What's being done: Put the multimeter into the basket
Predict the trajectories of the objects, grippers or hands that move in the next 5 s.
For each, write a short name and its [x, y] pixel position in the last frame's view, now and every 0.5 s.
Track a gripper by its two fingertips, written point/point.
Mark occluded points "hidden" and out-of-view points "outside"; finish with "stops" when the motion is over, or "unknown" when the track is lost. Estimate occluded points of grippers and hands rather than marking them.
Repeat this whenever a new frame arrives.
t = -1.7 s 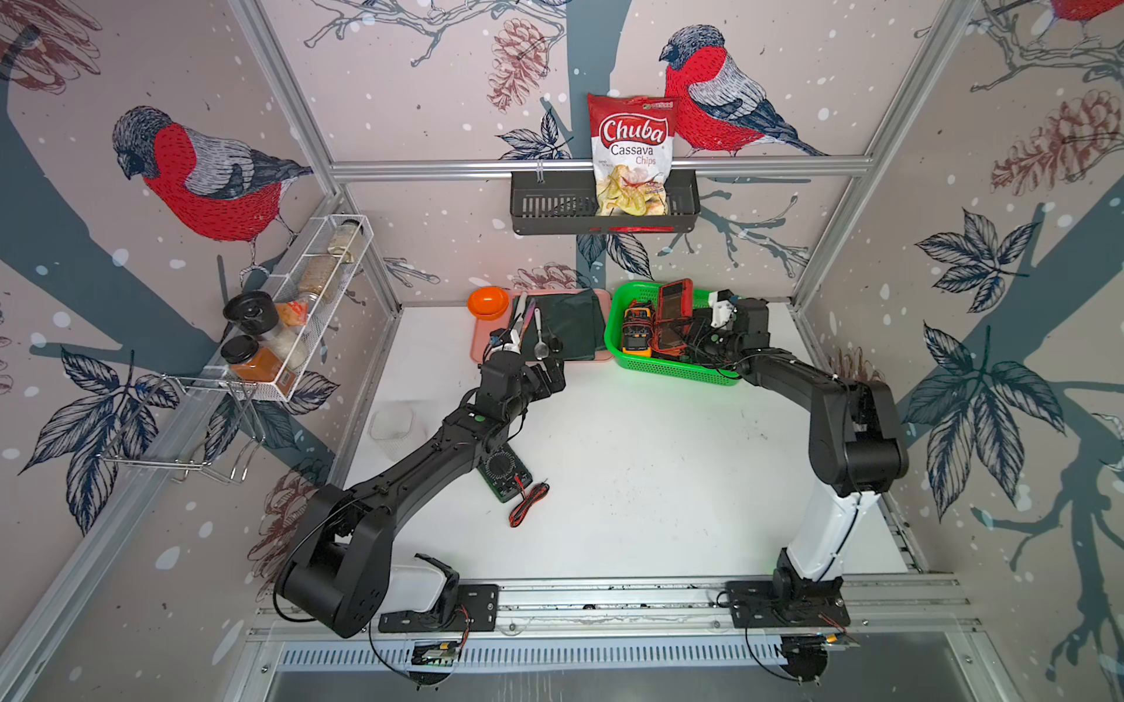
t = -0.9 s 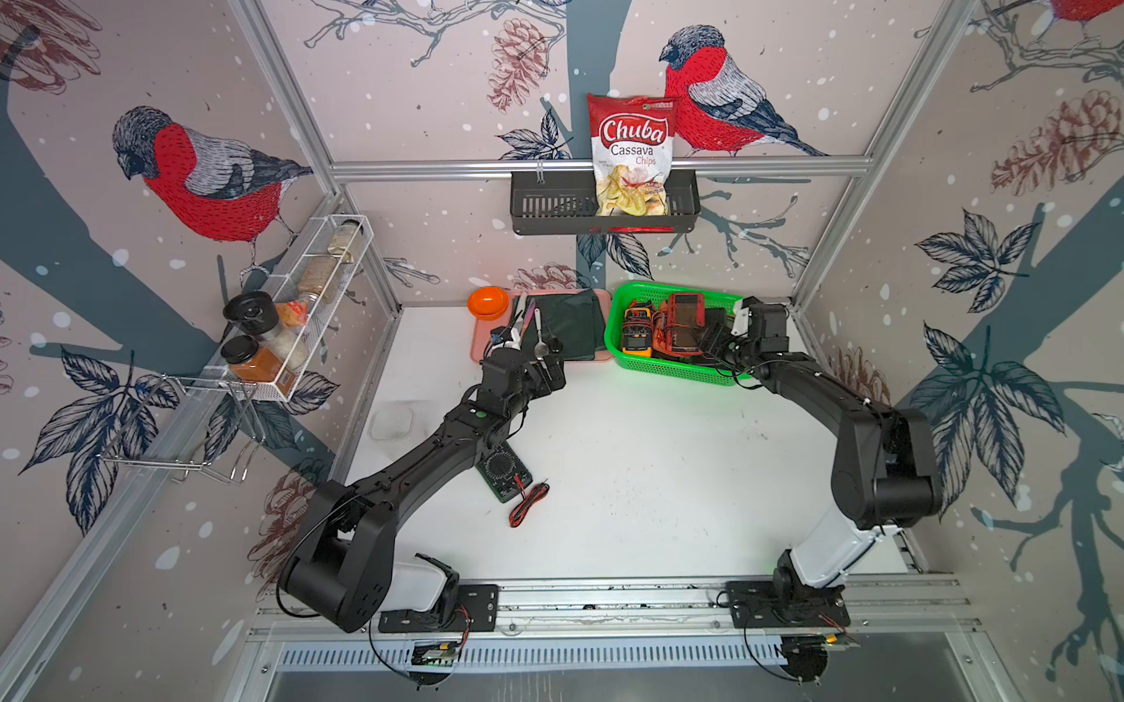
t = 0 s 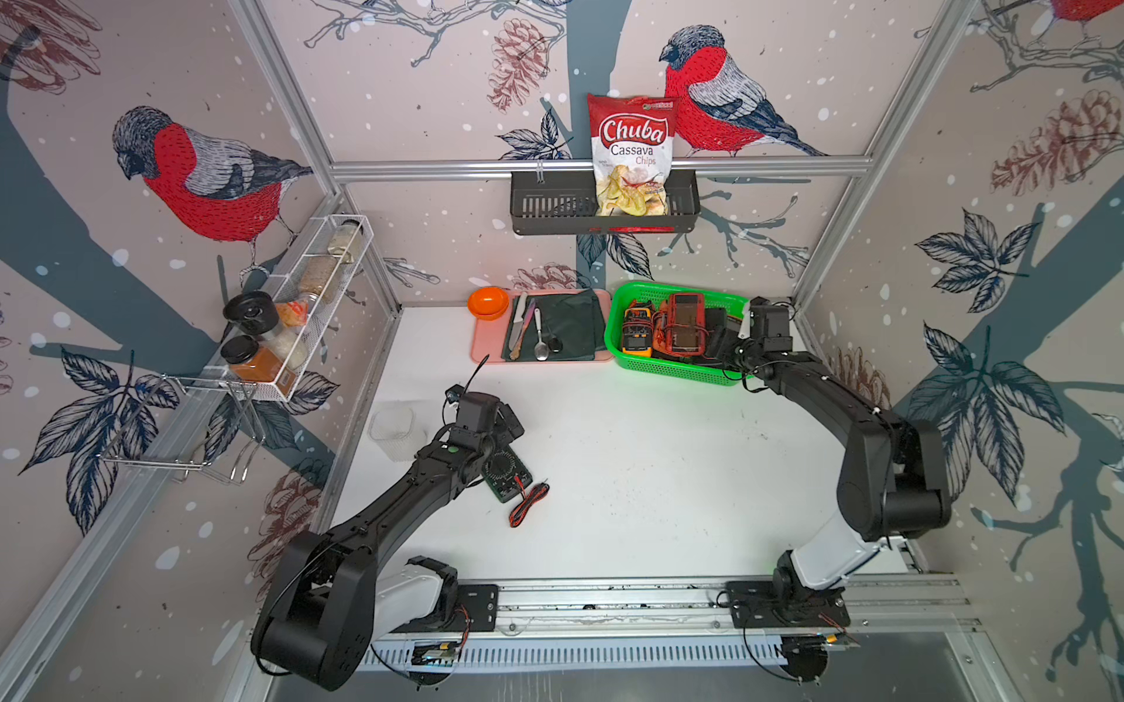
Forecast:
dark green multimeter with test leads: [502, 470] [502, 470] [502, 470] [508, 463] [538, 438] [554, 415] [560, 408] [561, 405] [567, 399] [585, 379] [636, 319]
robot's left gripper: [476, 439]/[513, 417] [478, 475]/[513, 449] [478, 475]/[515, 452] [486, 465]/[517, 452] [521, 439]/[554, 425] [540, 410]/[571, 397] [542, 408]/[574, 395] [546, 407]/[577, 394] [546, 404]/[577, 391] [542, 383]/[578, 370] [502, 394]/[540, 379]
robot's right gripper: [707, 339]/[735, 350] [711, 342]/[750, 354] [711, 344]/[750, 356] [705, 347]/[743, 357] [660, 389]/[694, 394] [596, 417]/[612, 416] [571, 422]/[584, 420] [566, 423]/[576, 422] [571, 420]/[576, 420] [595, 399]/[600, 401] [651, 326]/[656, 329]

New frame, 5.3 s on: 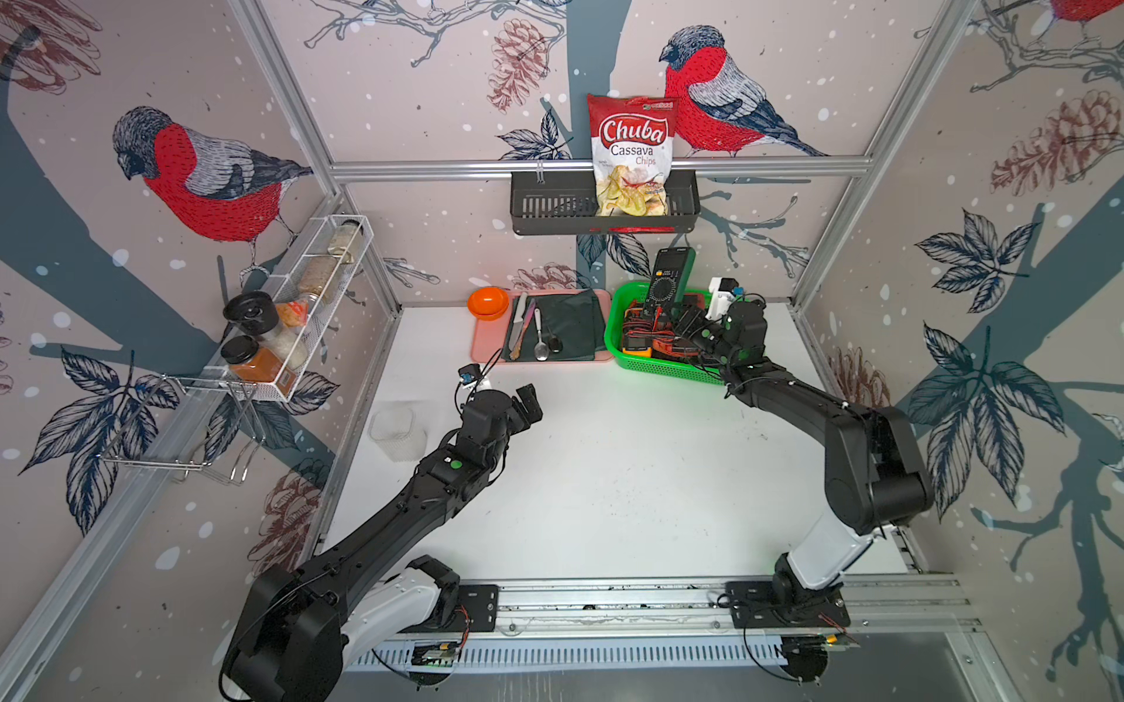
dark green multimeter with test leads: [667, 283] [656, 300] [649, 309] [645, 313] stops
robot's left gripper: [493, 403]/[532, 387] [505, 408]/[543, 394] [522, 403]/[558, 392] [527, 401]/[563, 390] [529, 400]/[565, 389] [527, 396]/[563, 385] [521, 396]/[558, 384] [515, 398]/[551, 385] [479, 398]/[518, 382] [423, 414]/[470, 400] [416, 409]/[461, 400]
robot's right gripper: [665, 304]/[670, 309] [654, 318]/[660, 323] [648, 325]/[654, 329] [650, 318]/[665, 327] [650, 313]/[662, 316] [632, 361]/[636, 361] [644, 351]/[646, 351] [645, 355]/[649, 355] [689, 366]/[703, 368] [769, 393]/[808, 418] [776, 400]/[819, 422]

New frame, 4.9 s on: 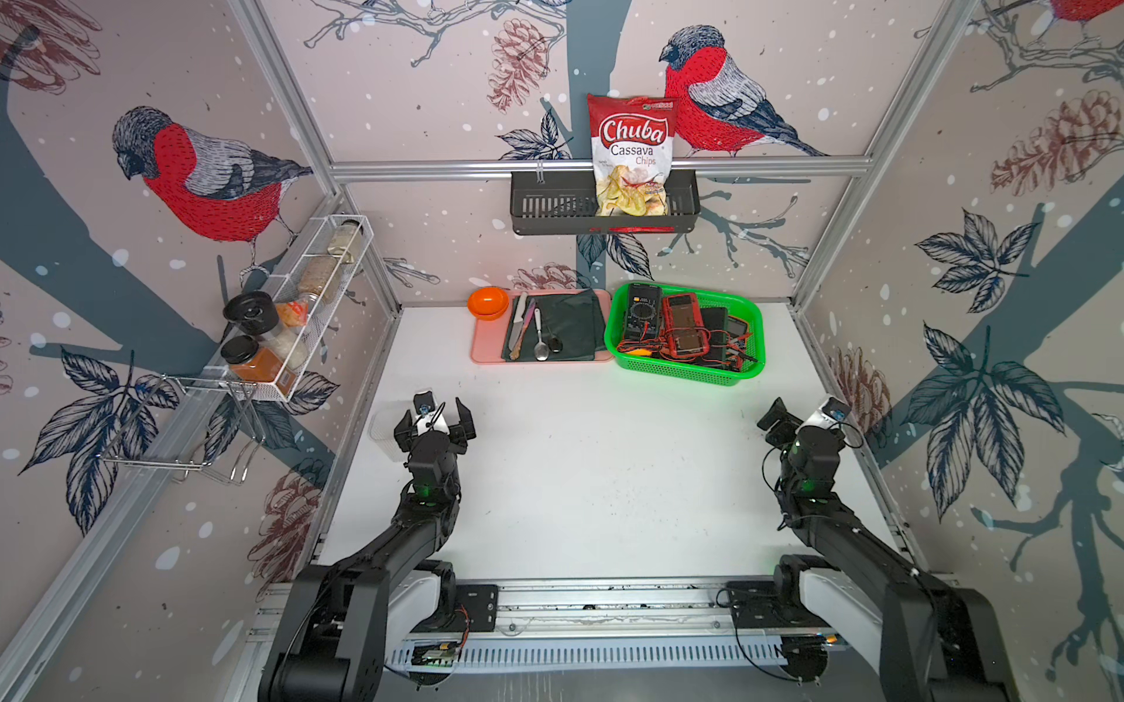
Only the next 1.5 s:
robot's left gripper: [411, 412]/[457, 401] [435, 398]/[478, 395] stops
robot's right gripper: [778, 400]/[821, 424] [758, 392]/[802, 407] [752, 387]/[796, 398] [751, 387]/[795, 398]

